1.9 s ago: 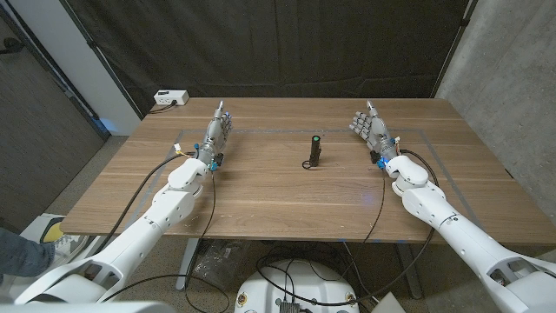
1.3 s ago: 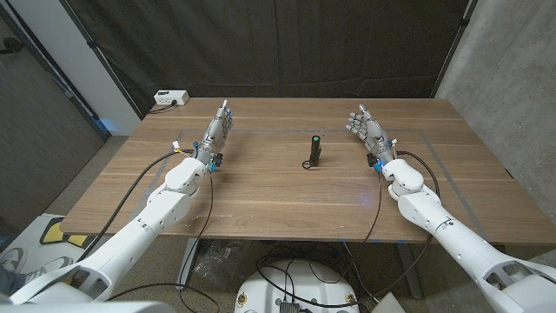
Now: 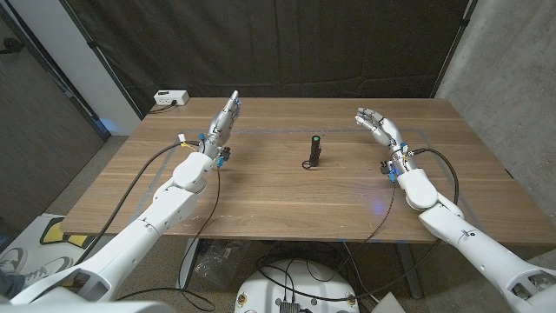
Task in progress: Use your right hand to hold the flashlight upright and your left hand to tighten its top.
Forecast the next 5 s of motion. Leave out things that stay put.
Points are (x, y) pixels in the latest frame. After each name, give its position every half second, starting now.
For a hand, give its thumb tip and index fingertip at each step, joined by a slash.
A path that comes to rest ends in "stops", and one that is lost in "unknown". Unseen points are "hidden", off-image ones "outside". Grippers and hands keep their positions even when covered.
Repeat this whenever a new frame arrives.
left robot hand: (236, 91)/(238, 100) (237, 90)/(239, 99) (236, 90)/(238, 99) (235, 91)/(237, 99) (233, 90)/(235, 98) (230, 91)/(233, 99) (229, 90)/(233, 98) (230, 93)/(234, 100) (227, 95)/(232, 103) stops
right robot hand: (356, 117)/(358, 110) (347, 126)/(349, 112) (338, 135)/(341, 117) (333, 144)/(334, 125) (328, 151)/(327, 132) (321, 156)/(321, 136) (318, 159)/(320, 139) (319, 162)/(321, 144) (318, 162)/(320, 144) stops

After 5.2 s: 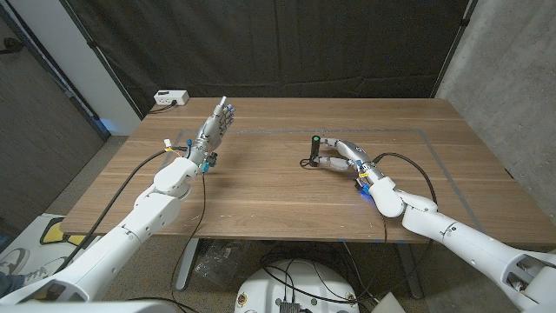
black flashlight with green button: (315, 151) (315, 151) (315, 151) (315, 151) (315, 151) (315, 151) (315, 151) (316, 147) (318, 139) (320, 131) (321, 124)
left robot hand: (225, 97)/(230, 106) (225, 98)/(230, 106) (224, 99)/(230, 107) (224, 99)/(230, 107) (225, 98)/(230, 108) (225, 98)/(230, 108) (226, 98)/(231, 107) (229, 97)/(234, 105) (241, 92)/(245, 98) (254, 88)/(256, 91) (267, 88)/(272, 91)
right robot hand: (314, 159)/(316, 141) (313, 158)/(316, 140) (313, 158)/(315, 141) (312, 158)/(313, 142) (311, 158)/(311, 143) (311, 157)/(310, 143) (310, 156)/(312, 143) (311, 151)/(314, 139) (314, 143)/(317, 133) (316, 135)/(320, 126) (317, 128)/(321, 119)

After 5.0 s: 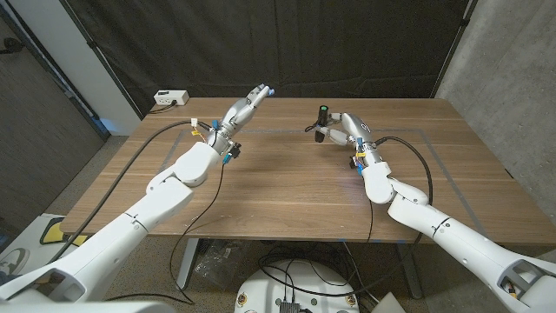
left robot hand: (267, 88)/(272, 91) (289, 95)/(294, 97) (299, 98)/(304, 104) (302, 101)/(307, 107) (304, 101)/(309, 108) (305, 100)/(311, 107) (307, 99)/(312, 107) (308, 98)/(314, 106) (311, 97)/(316, 105) (318, 97)/(325, 105) (317, 97)/(323, 104)

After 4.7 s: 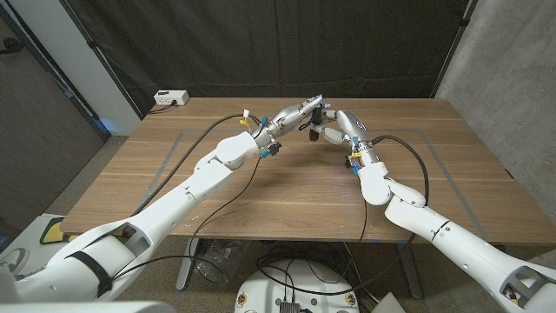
left robot hand: (321, 97)/(328, 105) (314, 96)/(320, 103) (306, 95)/(311, 101) (302, 95)/(305, 100) (303, 96)/(307, 102) (306, 98)/(310, 103) (309, 98)/(312, 103) (311, 96)/(313, 102) (308, 96)/(312, 101) (305, 98)/(309, 103) (303, 97)/(307, 101)

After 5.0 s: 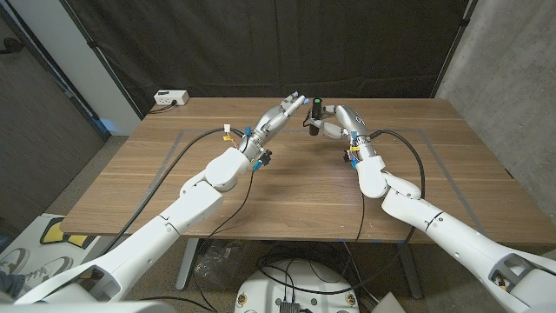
left robot hand: (303, 97)/(307, 101) (304, 97)/(309, 102) (306, 97)/(310, 102) (310, 95)/(315, 99) (314, 93)/(320, 97) (320, 92)/(324, 97) (315, 92)/(319, 96) (311, 94)/(314, 97) (309, 96)/(312, 99) stops

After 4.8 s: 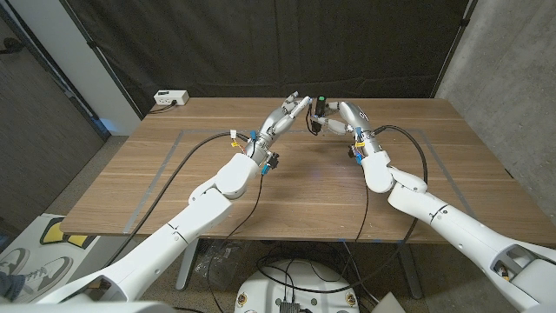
left robot hand: (308, 98)/(310, 101) (311, 99)/(312, 101) (314, 99)/(314, 101) (317, 98)/(318, 100) (321, 96)/(324, 98) (325, 94)/(329, 96) (330, 93)/(334, 96) (335, 92)/(339, 95) (332, 92)/(336, 95) (321, 90)/(324, 93) (315, 91)/(318, 95)

